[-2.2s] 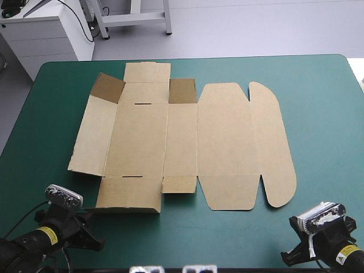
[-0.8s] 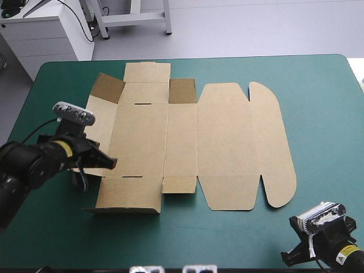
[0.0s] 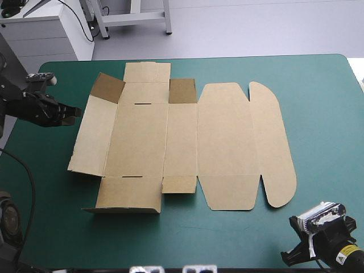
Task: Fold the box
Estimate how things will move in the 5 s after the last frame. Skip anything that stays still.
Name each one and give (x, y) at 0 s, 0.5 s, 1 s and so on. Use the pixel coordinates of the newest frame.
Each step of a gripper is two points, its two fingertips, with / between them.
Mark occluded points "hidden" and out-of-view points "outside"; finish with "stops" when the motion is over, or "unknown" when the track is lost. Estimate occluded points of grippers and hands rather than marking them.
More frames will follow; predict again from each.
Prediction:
brown cardboard box: (183, 140) (183, 140) (183, 140) (183, 140) (185, 140) (197, 140) (208, 157) (209, 174) stops
left gripper: (74, 117)/(75, 121) (73, 124)/(73, 128) (67, 142)/(86, 135) (76, 149)/(97, 144) (92, 150)/(101, 148) (112, 133)/(115, 133) (148, 107)/(150, 110) (170, 97)/(171, 100) (173, 100)/(174, 103) (173, 104)/(174, 107) (172, 103)/(173, 106)
right gripper: (290, 220)/(294, 217) (290, 220)/(294, 217) (290, 220)/(294, 217) (290, 220)/(294, 217) (290, 220)/(294, 217) (290, 220)/(294, 217) (290, 218)/(294, 215) (290, 216)/(294, 213) (290, 211)/(294, 208) (291, 206)/(295, 203) (291, 197)/(295, 194)

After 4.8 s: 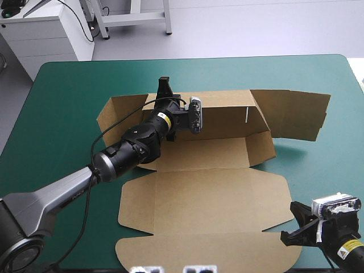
brown cardboard box: (211, 175) (210, 176) (209, 176) (208, 175) (207, 175) (207, 175) (199, 175) (191, 174) (183, 174) (180, 175) (179, 175)
left gripper: (172, 103)/(173, 106) (172, 102)/(173, 105) (172, 102)/(172, 105) (171, 102)/(171, 105) (171, 102)/(171, 105) (171, 102)/(171, 105) (168, 100)/(169, 103) (165, 97)/(166, 101) stops
right gripper: (291, 205)/(295, 202) (292, 184)/(296, 181) (282, 142)/(286, 139) (273, 99)/(276, 96) (264, 88)/(267, 85) (255, 86)/(258, 83) (251, 96)/(254, 93) (247, 106)/(250, 103) (243, 116)/(246, 113) (239, 127)/(240, 124) (228, 131)/(230, 127)

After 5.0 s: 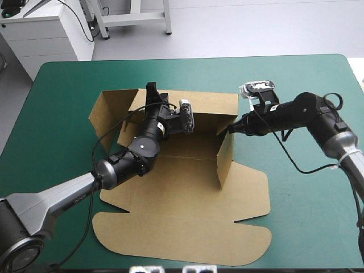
right gripper: (229, 131)/(230, 127) (207, 134)/(208, 130) (188, 141)/(189, 137) (194, 142)/(196, 138) (238, 125)/(241, 122) (276, 113)/(279, 110) (262, 92)/(265, 89) (253, 95)/(256, 92) (245, 112)/(248, 109) (238, 132)/(239, 129) (229, 140)/(235, 135)

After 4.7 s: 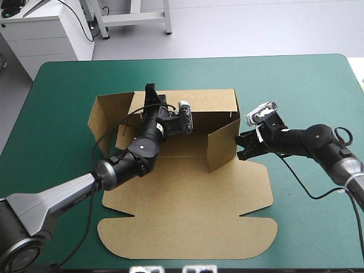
brown cardboard box: (181, 173) (181, 173) (183, 174) (189, 175) (195, 177) (201, 179) (203, 180) (203, 180) (206, 182) (218, 189) (230, 193)
left gripper: (162, 98)/(162, 101) (162, 99)/(163, 102) (163, 100)/(164, 104) (165, 100)/(166, 113) (173, 105)/(174, 123) (193, 117)/(192, 138) (181, 114)/(181, 135) (140, 98)/(145, 116) (72, 82)/(77, 88) (71, 93)/(75, 98) (72, 94)/(76, 98)
right gripper: (235, 140)/(236, 137) (225, 140)/(234, 134) (218, 138)/(234, 131) (227, 131)/(236, 127) (233, 126)/(238, 125) (234, 126)/(239, 125) (234, 126)/(239, 125) (234, 126)/(239, 125) (236, 128)/(240, 126) (245, 133)/(250, 132) (259, 136)/(263, 135)

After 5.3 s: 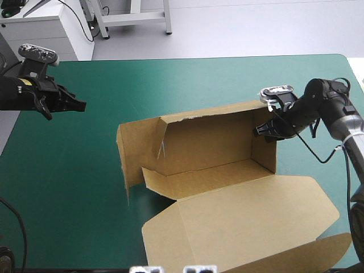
brown cardboard box: (233, 192) (223, 183) (222, 184) (222, 183) (221, 183) (224, 171) (228, 152) (227, 147) (225, 152) (221, 154) (218, 155)
left gripper: (72, 93)/(76, 98) (71, 93)/(75, 97) (71, 92)/(75, 96) (71, 92)/(75, 97) (71, 93)/(75, 98) (76, 99)/(79, 104) (82, 108)/(84, 113) (113, 114)/(114, 118) (136, 106)/(136, 112) (147, 104)/(143, 111) (153, 105)/(145, 112)
right gripper: (265, 140)/(270, 139) (252, 124)/(257, 123) (242, 122)/(260, 118) (242, 130)/(257, 127) (245, 140)/(253, 138) (255, 132)/(261, 131) (270, 115)/(274, 114) (272, 108)/(276, 107) (265, 111)/(269, 110) (259, 113)/(264, 112) (255, 113)/(259, 112)

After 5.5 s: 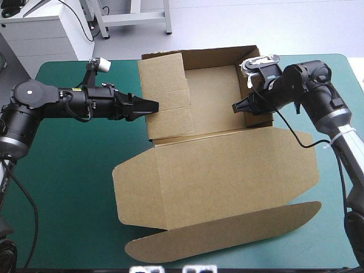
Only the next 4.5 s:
brown cardboard box: (214, 155) (210, 152) (209, 150) (208, 154) (209, 162) (211, 171) (212, 176) stops
left gripper: (159, 106)/(146, 113) (167, 104)/(153, 113) (158, 106)/(152, 108) (159, 108)/(154, 110) (162, 119)/(158, 120) (166, 130)/(161, 131) (159, 134)/(154, 135) (138, 127)/(129, 127) (115, 127)/(105, 127) (92, 155)/(81, 154)
right gripper: (250, 113)/(255, 112) (249, 113)/(254, 111) (250, 114)/(255, 113) (250, 118)/(254, 117) (247, 126)/(252, 125) (244, 133)/(249, 132) (242, 135)/(248, 133) (240, 127)/(250, 124) (237, 120)/(250, 117) (235, 119)/(244, 117)

